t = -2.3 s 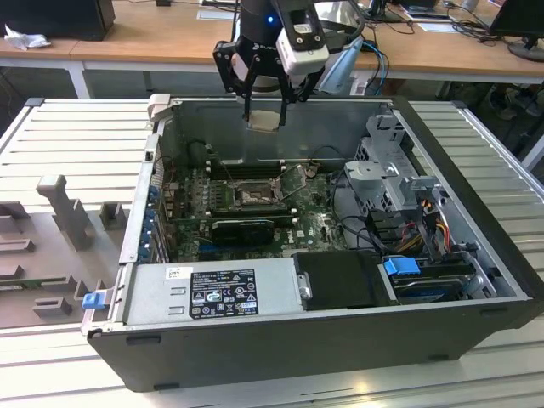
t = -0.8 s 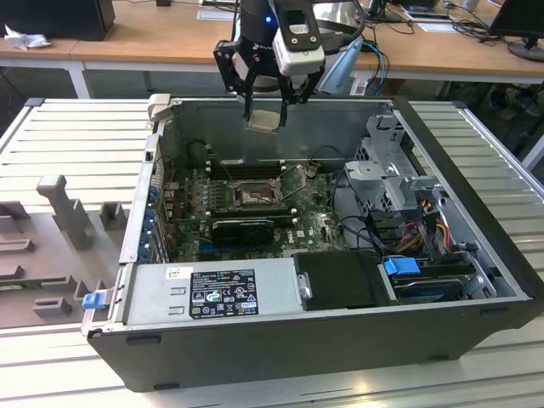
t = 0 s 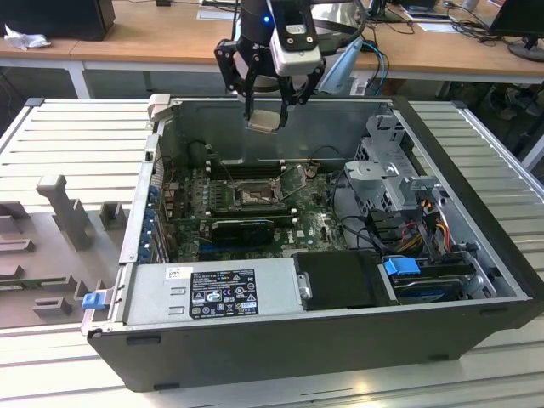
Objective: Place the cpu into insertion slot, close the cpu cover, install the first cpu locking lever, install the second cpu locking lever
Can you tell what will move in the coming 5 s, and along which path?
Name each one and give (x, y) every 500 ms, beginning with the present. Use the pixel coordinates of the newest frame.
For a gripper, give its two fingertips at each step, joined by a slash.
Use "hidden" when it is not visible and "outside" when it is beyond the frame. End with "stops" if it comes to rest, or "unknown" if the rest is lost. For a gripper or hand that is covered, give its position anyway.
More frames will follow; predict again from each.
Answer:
gripper: (280, 124)/(252, 118) (281, 125)/(252, 118) (281, 125)/(253, 118) (281, 126)/(253, 118) (282, 127)/(254, 118) (281, 130)/(254, 121) (281, 133)/(255, 124) stops

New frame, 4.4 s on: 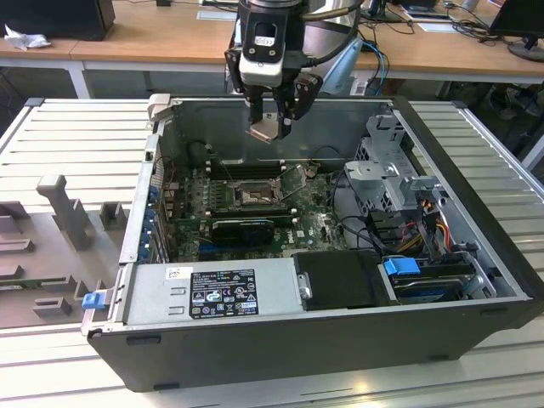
gripper: (282, 136)/(258, 124) (282, 137)/(260, 124) (281, 138)/(261, 124) (281, 138)/(261, 125) (281, 139)/(262, 125) (281, 140)/(263, 125) (280, 141)/(264, 125) (280, 143)/(266, 127) (279, 145)/(267, 128) stops

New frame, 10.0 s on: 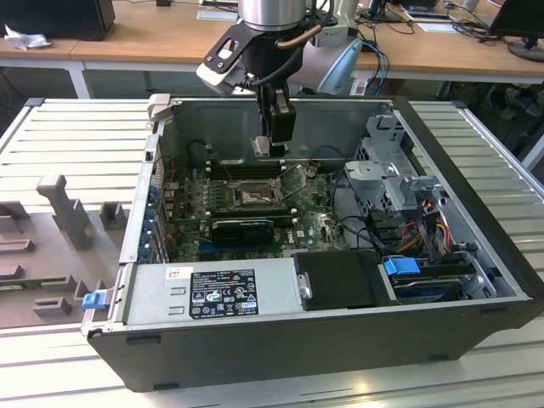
silver square CPU chip: (267, 146) (267, 147) (267, 148) (268, 149) (266, 152) (265, 155) (264, 158) (264, 159) (264, 162) stops
gripper: (276, 156)/(270, 139) (276, 157)/(270, 139) (275, 158)/(270, 140) (274, 159)/(271, 141) (272, 163)/(269, 145) (271, 166)/(269, 148) (271, 168)/(268, 150) (271, 170)/(268, 152) (271, 173)/(268, 155) stops

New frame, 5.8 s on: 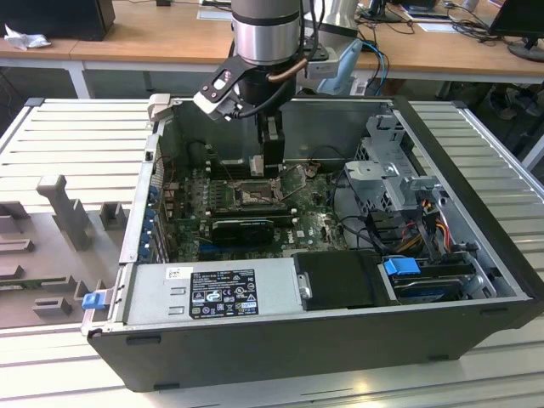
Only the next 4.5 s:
silver square CPU chip: (264, 166) (263, 169) (262, 173) (261, 177) (260, 181) (259, 182) stops
gripper: (270, 176)/(267, 158) (270, 179)/(267, 161) (269, 183)/(266, 165) (268, 187)/(264, 170) (266, 192)/(262, 175) (263, 195)/(260, 178) (261, 197)/(258, 180) (260, 200)/(258, 183) stops

